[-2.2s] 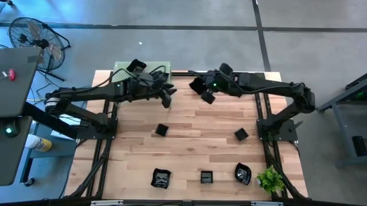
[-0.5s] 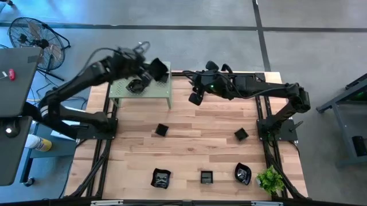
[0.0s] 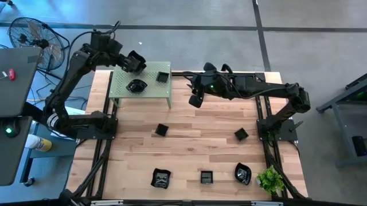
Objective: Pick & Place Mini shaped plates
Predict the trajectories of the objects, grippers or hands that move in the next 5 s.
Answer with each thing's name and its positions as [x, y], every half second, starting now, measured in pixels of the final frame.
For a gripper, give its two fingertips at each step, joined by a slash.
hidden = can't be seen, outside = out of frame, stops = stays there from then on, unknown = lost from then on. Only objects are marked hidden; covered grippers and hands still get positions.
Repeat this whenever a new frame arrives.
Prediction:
black wavy square plate: [136, 60] [138, 64] [138, 66] stops
robot's left gripper: [128, 58]/[128, 58] [130, 62]/[130, 62] [127, 61]/[130, 62] [136, 63]/[136, 63] [157, 89]/[157, 89] [157, 118]/[157, 118] [152, 125]/[152, 125] [153, 127]/[155, 129] [155, 127]/[157, 129] stops
robot's right gripper: [188, 85]/[190, 80] [188, 85]/[190, 80] [188, 85]/[190, 80] [190, 88]/[190, 86] [196, 98]/[196, 97] [206, 93]/[206, 93] stops

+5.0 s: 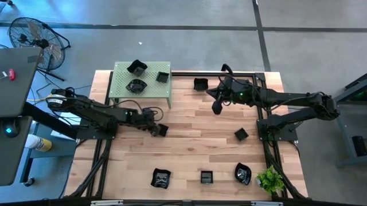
small black square dish: [162, 130] [159, 128] [166, 127] [162, 78] stops
robot's left gripper: [155, 126]/[158, 128] [155, 127]/[156, 128] [163, 123]/[163, 123] [158, 76]/[158, 76] [160, 74]/[160, 74] [159, 73]/[160, 73] [157, 70]/[158, 70] [165, 79]/[165, 79] [159, 78]/[159, 78] [156, 85]/[156, 85] [156, 85]/[156, 85]
robot's right gripper: [206, 91]/[206, 91] [205, 91]/[205, 91] [205, 91]/[205, 91] [205, 91]/[205, 91] [205, 91]/[205, 91] [205, 91]/[205, 91] [205, 91]/[205, 91] [206, 92]/[207, 92] [218, 92]/[218, 92] [233, 121]/[234, 118] [234, 131]/[234, 127]

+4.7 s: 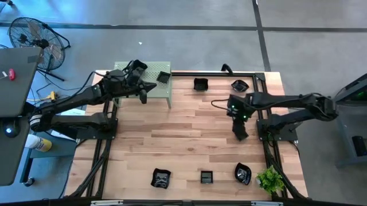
small black square dish: [241, 134] [241, 134] [242, 134] [241, 134] [218, 120] [189, 93] [174, 85] [164, 86] [160, 86] stops
robot's left gripper: [157, 85]/[157, 85] [156, 85]/[156, 85] [153, 85]/[153, 85] [152, 86]/[152, 86] [151, 85]/[151, 85] [150, 83]/[150, 83] [151, 83]/[151, 83] [150, 82]/[150, 82] [148, 80]/[148, 80] [144, 81]/[144, 81] [143, 83]/[143, 83]
robot's right gripper: [233, 128]/[234, 124] [234, 130]/[233, 125] [239, 132]/[237, 128] [238, 132]/[237, 132] [222, 127]/[222, 127] [190, 86]/[190, 86] [174, 73]/[174, 73] [167, 72]/[168, 73] [168, 67]/[169, 68] [163, 90]/[163, 90] [165, 85]/[169, 84]

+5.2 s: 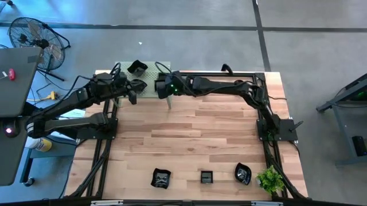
small black square dish: [160, 86] [162, 86] [159, 85] [160, 81] [161, 78] stops
robot's left gripper: [143, 83]/[143, 83] [143, 83]/[143, 83] [143, 83]/[143, 83] [143, 83]/[143, 83] [143, 83]/[143, 83] [143, 83]/[143, 83] [148, 92]/[148, 92] [158, 105]/[158, 105] [158, 133]/[158, 133] [153, 155]/[155, 158] [152, 166]/[155, 169]
robot's right gripper: [165, 87]/[169, 87] [167, 87]/[167, 86] [164, 84]/[164, 84] [166, 74]/[166, 74] [168, 74]/[168, 74] [167, 74]/[169, 73] [170, 88]/[170, 88] [205, 91]/[205, 91] [217, 92]/[217, 92] stops

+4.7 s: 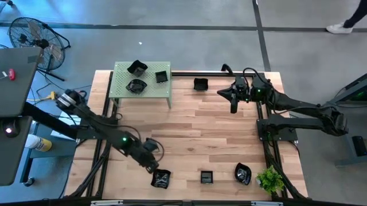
black wavy square plate: [161, 179] [161, 179] [161, 179] [164, 175] [171, 146] [162, 117] [150, 90] [138, 63] [138, 65] [138, 67] [138, 69]
robot's left gripper: [153, 161]/[155, 164] [155, 169]/[158, 171] [153, 170]/[156, 172] [156, 168]/[156, 168] [165, 142]/[165, 142] [149, 90]/[149, 90] [128, 63]/[128, 63] [128, 64]/[128, 64] [129, 66]/[129, 66] [128, 69]/[131, 68] [129, 69]/[131, 68]

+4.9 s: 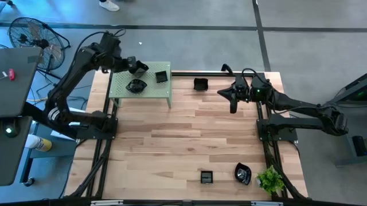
black leaf-shaped dish: [243, 173] [243, 173] [243, 173] [243, 173] [243, 173] [243, 173] [242, 174] [227, 163] [205, 143] [182, 133] [173, 135]
robot's left gripper: [128, 69]/[131, 68] [156, 73]/[156, 73] [171, 96]/[171, 96] [165, 97]/[165, 97] [165, 98]/[165, 98] [165, 98]/[165, 98] [165, 98]/[165, 98] [165, 98]/[165, 98] [164, 99]/[164, 99] [162, 107]/[162, 107] [158, 109]/[158, 109]
robot's right gripper: [217, 92]/[217, 92] [223, 91]/[223, 91] [229, 115]/[229, 115] [239, 149]/[239, 146] [241, 164]/[241, 161] [243, 168]/[243, 165] [242, 167]/[242, 167] [238, 164]/[238, 164] [216, 138]/[216, 138] [188, 129]/[188, 129] [178, 131]/[179, 131]

